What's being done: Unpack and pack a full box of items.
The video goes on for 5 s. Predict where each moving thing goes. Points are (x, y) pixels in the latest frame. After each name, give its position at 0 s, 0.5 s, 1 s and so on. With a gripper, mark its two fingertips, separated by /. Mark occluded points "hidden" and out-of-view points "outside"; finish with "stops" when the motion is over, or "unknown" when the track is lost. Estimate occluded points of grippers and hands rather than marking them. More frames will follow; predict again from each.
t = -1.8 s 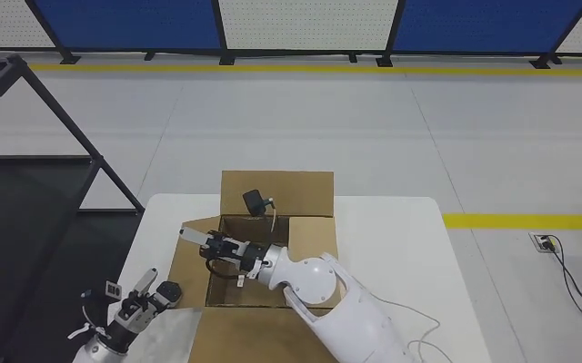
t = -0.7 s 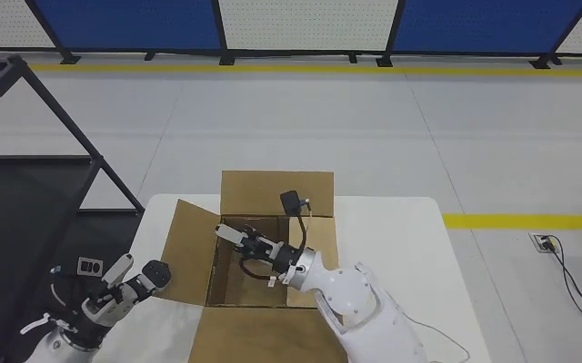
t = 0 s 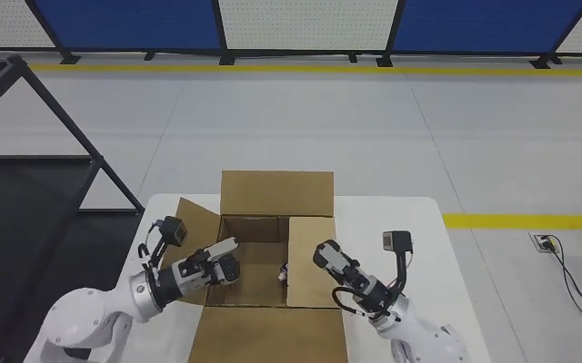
robot's left gripper: (237, 265)/(233, 240) (259, 270)/(268, 245) (258, 276)/(275, 251) (277, 273)/(302, 252) (294, 265)/(313, 244) (309, 255)/(327, 236) (330, 250)/(351, 230) (332, 250)/(352, 230) (322, 255)/(337, 236) (341, 248)/(354, 222) (342, 243)/(354, 217)
robot's right gripper: (323, 248)/(319, 246) (336, 255)/(330, 251) (336, 255)/(330, 251) (336, 255)/(330, 251) (338, 266)/(332, 256) (327, 320)/(321, 285) (319, 326)/(320, 290) (335, 305)/(344, 283) (324, 334)/(328, 290) (309, 320)/(325, 286) (331, 286)/(351, 276)

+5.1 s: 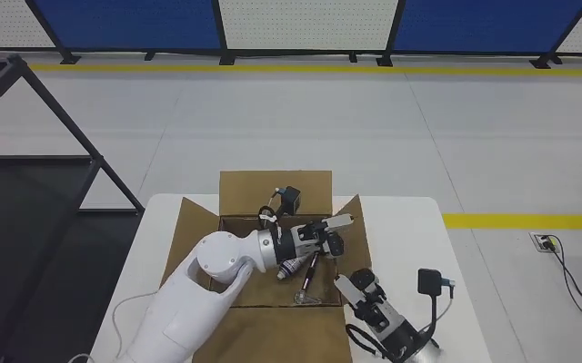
robot's left gripper: (340, 243)/(350, 216) (306, 241)/(305, 219) (268, 249)/(258, 228) (258, 242)/(241, 219) (222, 236)/(203, 215) (193, 242)/(176, 216) (189, 244)/(171, 216) (193, 244)/(176, 215) (202, 241)/(184, 216) (192, 235)/(159, 219) (150, 240)/(80, 238)
robot's right gripper: (336, 280)/(356, 274) (335, 258)/(356, 262) (333, 249)/(354, 255) (344, 239)/(364, 254) (346, 237)/(365, 257) (339, 232)/(359, 252) (351, 225)/(370, 251) (349, 229)/(370, 257) (346, 224)/(370, 249) (287, 224)/(331, 239) (264, 215)/(312, 236)

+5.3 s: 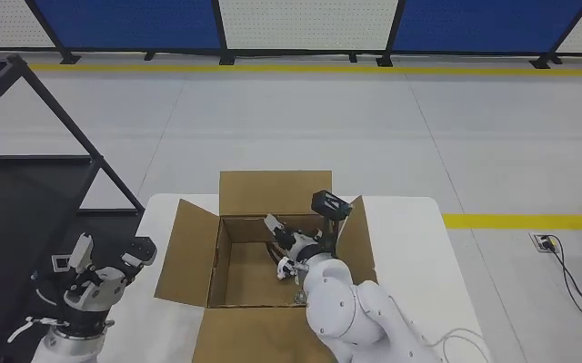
robot's left gripper: (150, 240)/(80, 237) (100, 227)/(12, 219) (95, 228)/(6, 218) stops
robot's right gripper: (264, 215)/(312, 236) (258, 232)/(307, 251) (265, 237)/(313, 253) (266, 245)/(314, 259) (267, 253)/(314, 266) (267, 254)/(313, 269) (268, 250)/(307, 265) (273, 251)/(302, 263) (282, 253)/(295, 258) (280, 250)/(294, 256) (275, 243)/(288, 248)

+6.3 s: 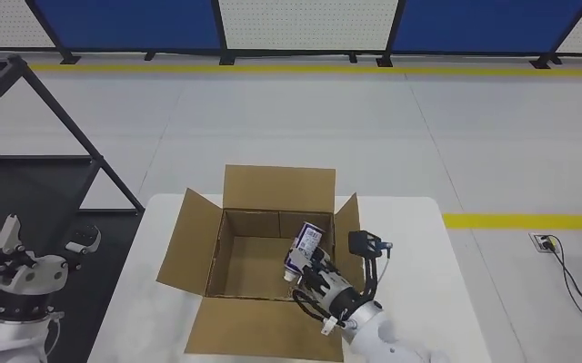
blue and white spray can: (303, 250) (360, 264) (381, 275) (404, 282) (400, 287) (390, 293) stops
robot's right gripper: (292, 250)/(305, 253) (353, 264)/(357, 267) (385, 276)/(384, 277) (402, 278)/(411, 280) (391, 289)/(405, 290) (381, 296)/(396, 297) (380, 295)/(395, 296) (371, 297)/(408, 299) (367, 294)/(416, 298) (380, 270)/(434, 272) (378, 270)/(434, 271)

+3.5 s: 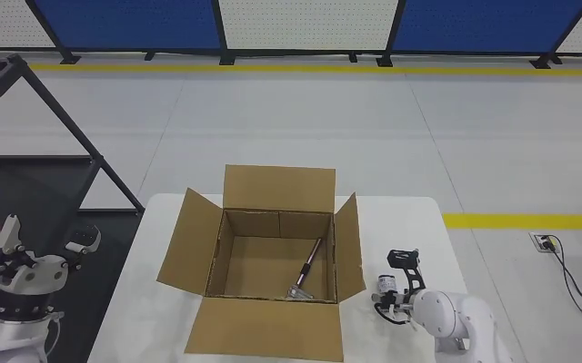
robot's left gripper: (95, 228)/(6, 218) (95, 228)/(6, 218) (95, 228)/(6, 218) (95, 228)/(6, 218) (117, 234)/(40, 220) (108, 246)/(24, 240) (100, 249)/(7, 246) (102, 250)/(9, 244) (101, 248)/(9, 238) (107, 247)/(18, 236) (107, 247)/(18, 236)
robot's right gripper: (371, 297)/(408, 299) (367, 294)/(416, 298) (380, 270)/(434, 272) (378, 270)/(434, 271) (307, 251)/(374, 219) (240, 238)/(305, 209) (245, 236)/(305, 219) (250, 240)/(305, 227) (257, 251)/(309, 255) (260, 253)/(311, 259) (271, 264)/(318, 254)

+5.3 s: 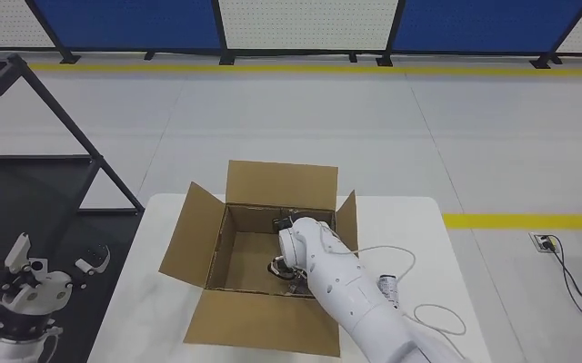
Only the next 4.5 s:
cardboard box: (274, 252) (274, 252) (274, 252) (274, 252) (274, 252) (266, 257) (261, 260) stops
robot's right gripper: (273, 270)/(320, 257) (273, 273)/(320, 260) (284, 275)/(314, 265) (286, 270)/(309, 265) (291, 270)/(310, 266) (294, 266)/(297, 265) (289, 268)/(292, 267) (282, 269)/(294, 266) stops

